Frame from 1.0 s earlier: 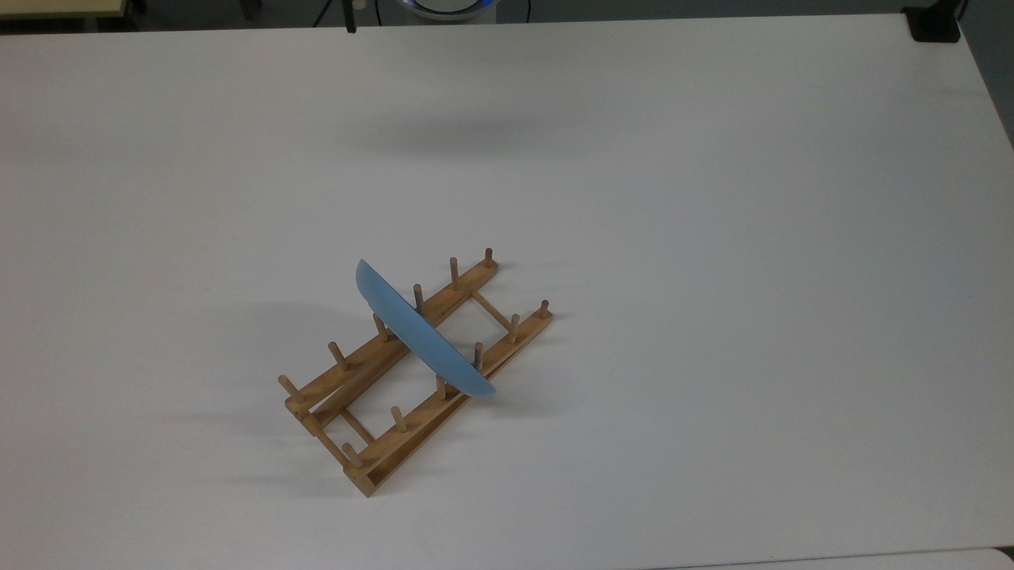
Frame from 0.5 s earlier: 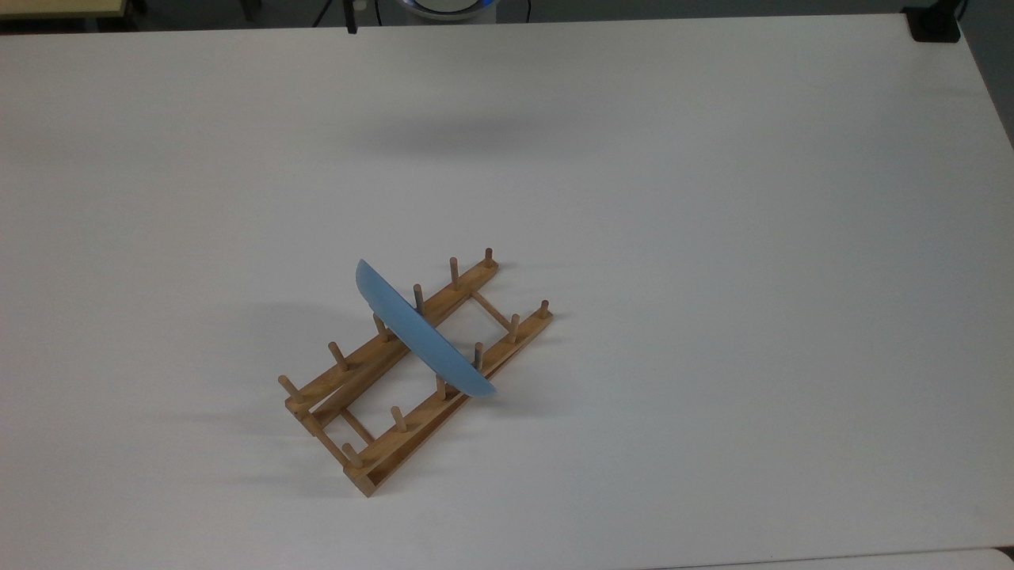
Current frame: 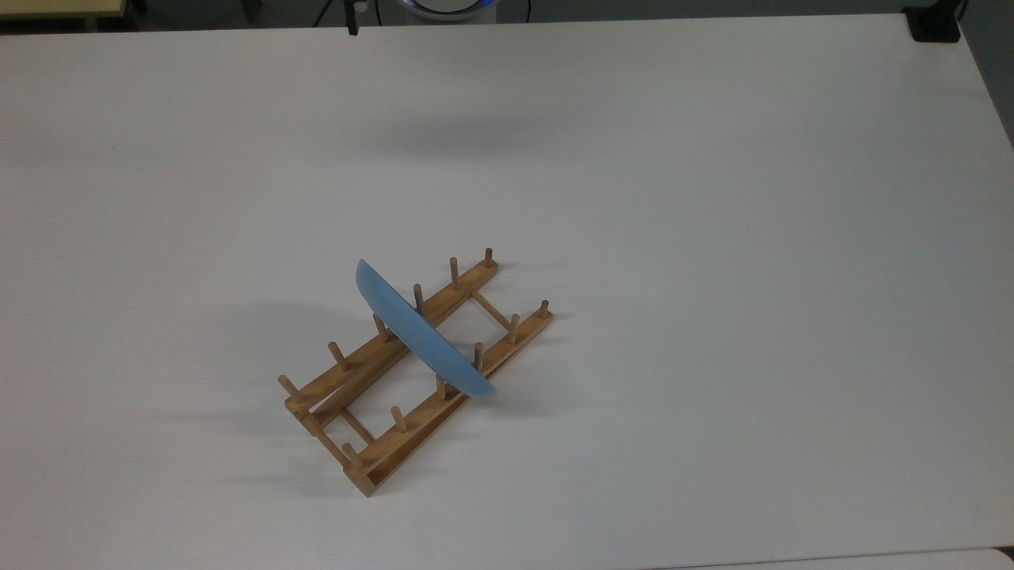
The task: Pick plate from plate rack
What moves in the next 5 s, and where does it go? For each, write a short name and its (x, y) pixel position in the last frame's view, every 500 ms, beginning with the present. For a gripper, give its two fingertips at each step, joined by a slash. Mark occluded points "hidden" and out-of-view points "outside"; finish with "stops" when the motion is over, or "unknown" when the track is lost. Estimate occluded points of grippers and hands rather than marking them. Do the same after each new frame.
blue plate: (423, 331) (423, 331) (423, 331) (423, 331) (423, 331) (423, 331) (425, 333) (451, 345) (462, 327) (423, 228) (390, 152)
wooden plate rack: (418, 369) (418, 369) (418, 369) (418, 369) (418, 369) (418, 369) (418, 369) (447, 379) (459, 377) stops
gripper: (259, 20)/(351, 31) (259, 20)/(352, 32) (270, 65)/(363, 62) (244, 126)/(346, 126) (315, 233)/(405, 230) (336, 289)/(415, 294) (350, 293)/(402, 297) (379, 294)/(390, 295) (373, 281)/(383, 281) (329, 187)/(336, 188) (298, 102)/(304, 101)

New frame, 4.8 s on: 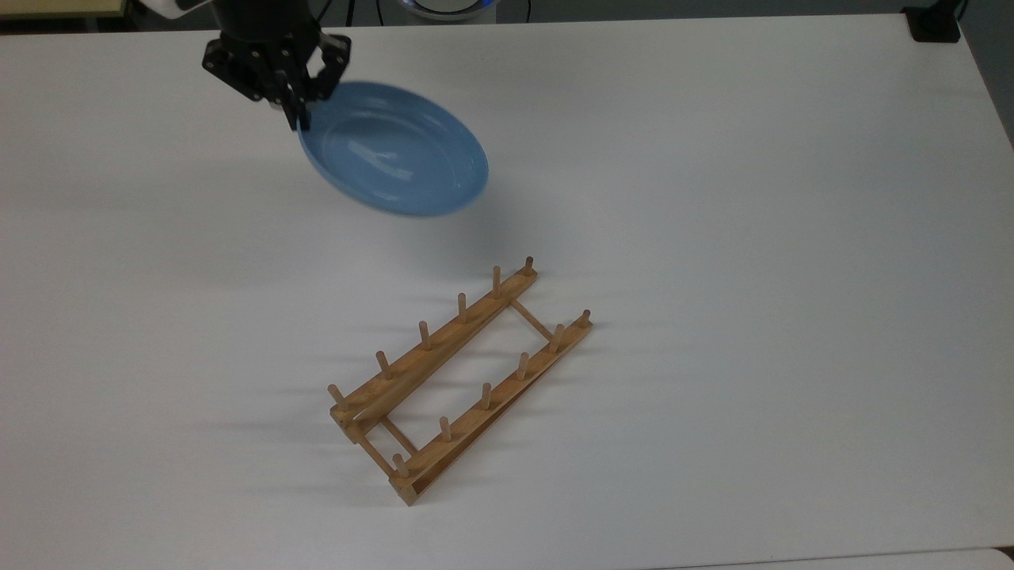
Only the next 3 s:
blue plate: (393, 149) (387, 156) (385, 171) (387, 181) stops
gripper: (301, 126)/(307, 126) (305, 124)/(309, 122) (312, 189)/(316, 187) (314, 199)/(323, 196) (262, 191)/(322, 178) (274, 51)/(348, 51) (310, 30)/(392, 40)

